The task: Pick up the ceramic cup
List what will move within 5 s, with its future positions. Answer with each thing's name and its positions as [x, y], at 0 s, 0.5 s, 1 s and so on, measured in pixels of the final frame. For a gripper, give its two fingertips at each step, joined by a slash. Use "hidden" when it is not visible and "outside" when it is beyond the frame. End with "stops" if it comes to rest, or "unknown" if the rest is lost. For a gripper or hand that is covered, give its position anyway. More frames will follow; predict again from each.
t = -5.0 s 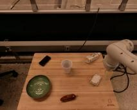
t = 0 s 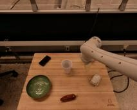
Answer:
robot's right gripper: [86, 71]/[79, 58] [85, 71]/[78, 58] [84, 71]/[76, 58] [82, 71]/[74, 59] [81, 71]/[72, 60] [79, 71]/[71, 60] [79, 72]/[70, 61] [78, 72]/[69, 61] [77, 72]/[68, 62] stops

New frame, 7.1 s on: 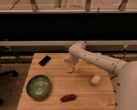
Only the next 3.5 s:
white cup: [69, 65] [68, 64] [68, 63] [67, 62] [68, 61] [67, 60] [67, 60] [68, 59]
robot's right gripper: [75, 70]/[66, 61] [74, 70]/[67, 63] [71, 67]/[70, 66] [70, 67]/[70, 66] [70, 66]/[70, 65] [70, 65]/[70, 64] [70, 64]/[70, 64] [71, 63]/[70, 63]

